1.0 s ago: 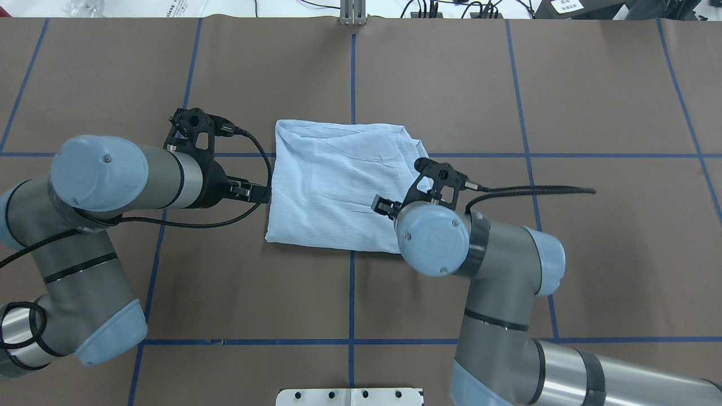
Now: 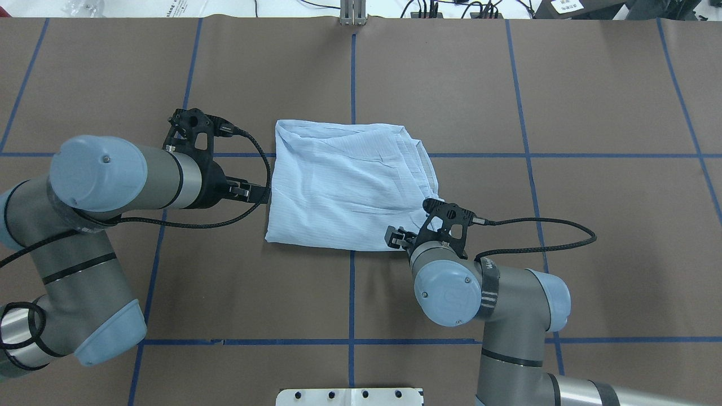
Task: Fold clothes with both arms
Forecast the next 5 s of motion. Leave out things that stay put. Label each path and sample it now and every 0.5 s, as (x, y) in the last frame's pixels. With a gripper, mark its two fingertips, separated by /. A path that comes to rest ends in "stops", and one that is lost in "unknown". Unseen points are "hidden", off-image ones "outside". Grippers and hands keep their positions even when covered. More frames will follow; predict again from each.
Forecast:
robot's left gripper: (223, 182)/(265, 192) (221, 181)/(264, 191) (157, 147)/(199, 167) outside/(19, 130) outside outside outside outside outside stops
robot's right gripper: (401, 232)/(441, 245) (418, 199)/(462, 212) (520, 136)/(571, 138) (704, 133)/outside outside outside outside outside outside stops

